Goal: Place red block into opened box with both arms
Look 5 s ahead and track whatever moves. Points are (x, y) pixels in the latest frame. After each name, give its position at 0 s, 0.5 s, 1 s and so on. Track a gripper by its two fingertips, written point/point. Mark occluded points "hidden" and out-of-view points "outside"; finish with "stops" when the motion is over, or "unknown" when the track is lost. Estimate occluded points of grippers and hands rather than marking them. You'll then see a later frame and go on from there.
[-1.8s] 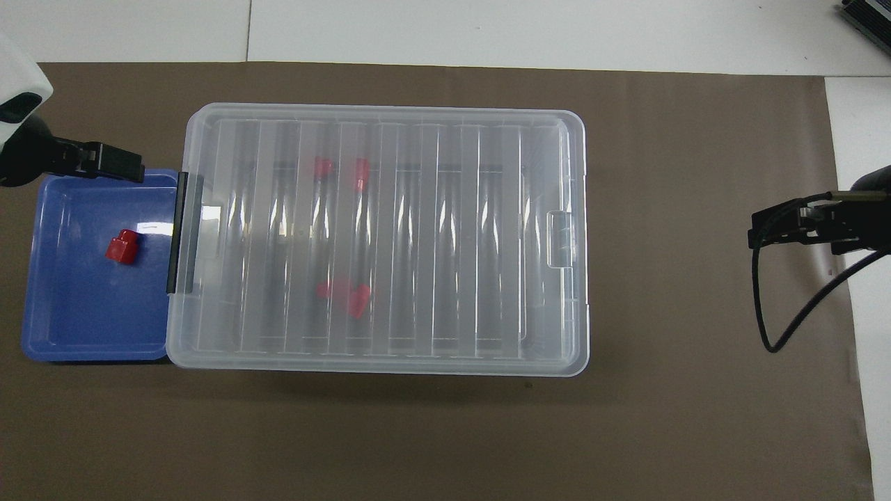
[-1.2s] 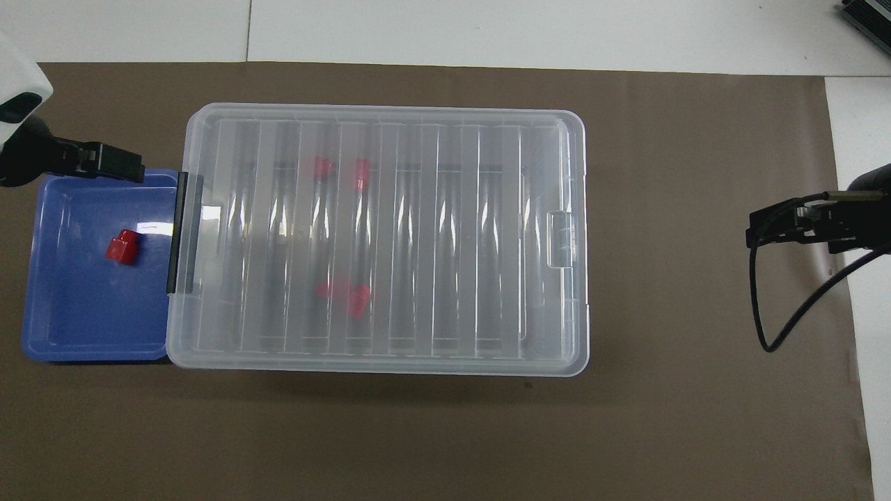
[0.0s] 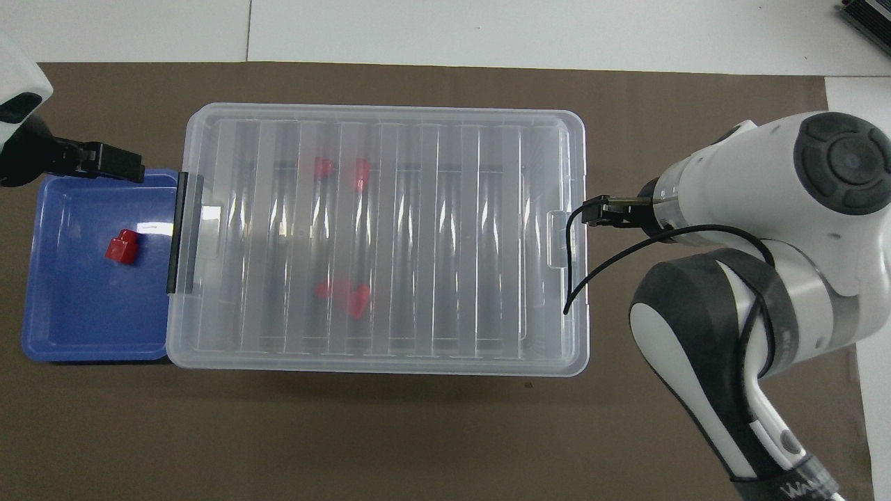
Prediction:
clear plastic box lid: (381, 239) (381, 239) (381, 239) (410, 238) (466, 238) (523, 238) (534, 240) (544, 241) stops
robot's left gripper: (134, 171)/(59, 166) (134, 171)/(59, 166) (136, 181)/(61, 176) (81, 168)/(8, 171) (82, 179)/(15, 171) (116, 254)/(61, 252) (144, 248)/(91, 245) (138, 245)/(88, 234) (141, 248)/(92, 235) (137, 251)/(91, 236) (128, 247)/(110, 242)
robot's right gripper: (651, 222)/(594, 218) (622, 223)/(567, 218) (626, 235)/(572, 229) (658, 229)/(602, 222) (715, 221)/(659, 216) (766, 221)/(710, 217) (787, 228)/(731, 224) (790, 223)/(732, 220) (780, 214)/(717, 214) (797, 224)/(726, 222) (833, 226)/(756, 223)

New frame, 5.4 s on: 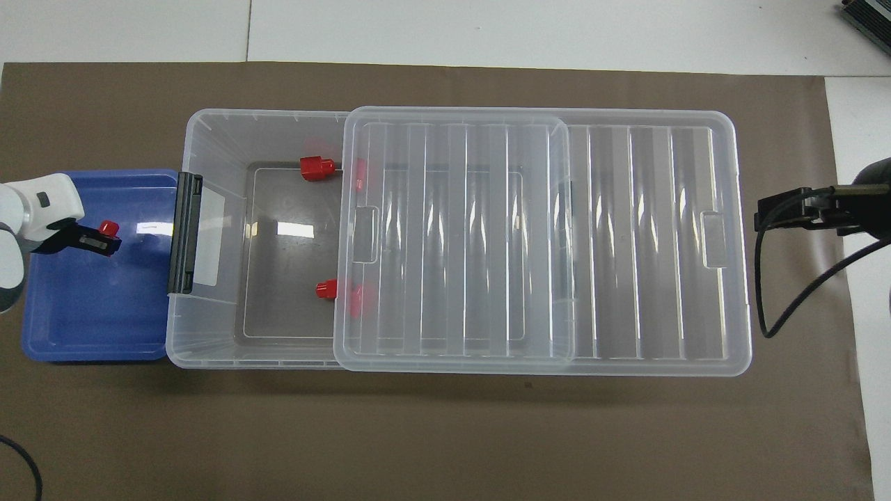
red block: (104, 237) (104, 215) (212, 205) (258, 206) (276, 218) (283, 217) stops
robot's left gripper: (113, 242)/(95, 236) (74, 215)/(51, 213) (230, 191)/(207, 196) (265, 199)/(246, 206) (283, 214)/(264, 219) (291, 214)/(272, 219) (288, 213)/(271, 218) (290, 213)/(273, 217) (296, 212)/(259, 220) (299, 211)/(251, 223) (298, 216)/(245, 228)
robot's right gripper: (838, 226)/(760, 222) (845, 232)/(766, 228) (859, 239)/(780, 234) (850, 242)/(771, 237) (847, 244)/(769, 240) (848, 245)/(770, 240) (850, 245)/(772, 240) (841, 240)/(771, 236) (805, 224)/(774, 222) (784, 206)/(783, 206) (767, 192)/(767, 192)

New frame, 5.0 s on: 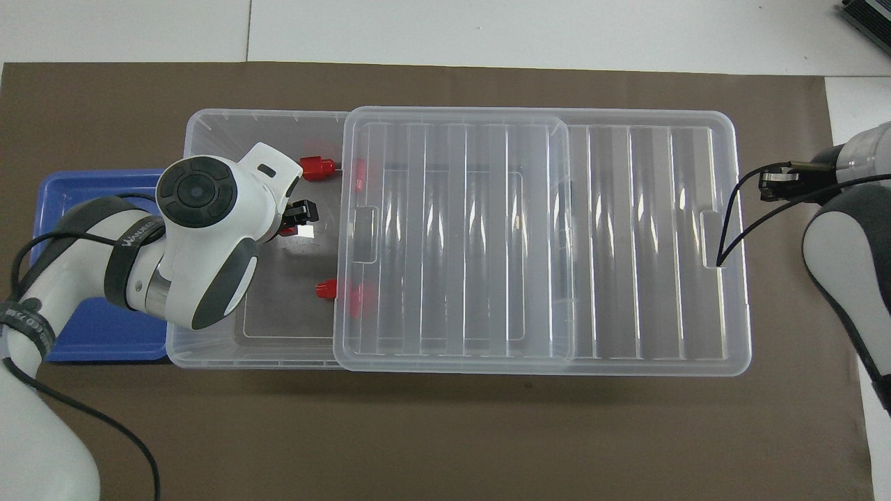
clear plastic box lid: (542, 241) (542, 241) (536, 241) (513, 242) (475, 241) (443, 240) (413, 239) (394, 239) (386, 239) stops
robot's left gripper: (298, 216)/(245, 228) (272, 221)/(211, 232) (123, 211)/(49, 210) (103, 223)/(36, 211) (140, 222)/(75, 204) (120, 224)/(48, 204) (157, 227)/(88, 203) (134, 219)/(60, 204) (124, 211)/(47, 210) (116, 207)/(36, 208) (115, 208)/(36, 209)
robot's right gripper: (767, 193)/(766, 193) (753, 191)/(752, 191) (739, 190)/(739, 190) (714, 192)/(714, 192) (677, 205)/(677, 205) (642, 214)/(642, 214) (618, 223)/(617, 223) (597, 233)/(596, 233) (593, 237)/(593, 237) (610, 234)/(609, 234) (721, 226)/(689, 226)

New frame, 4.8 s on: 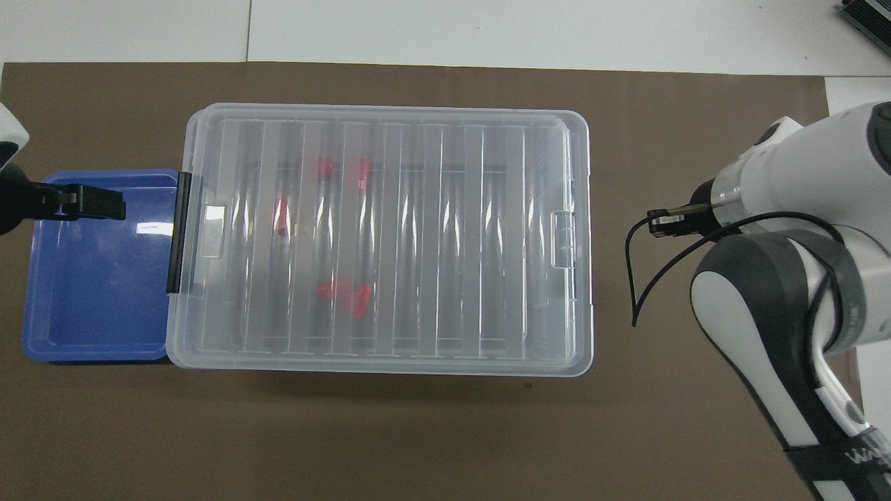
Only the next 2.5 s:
robot's right gripper: (671, 228)/(658, 229) (801, 227)/(738, 221) (865, 219)/(788, 212) (858, 237)/(781, 231) stops

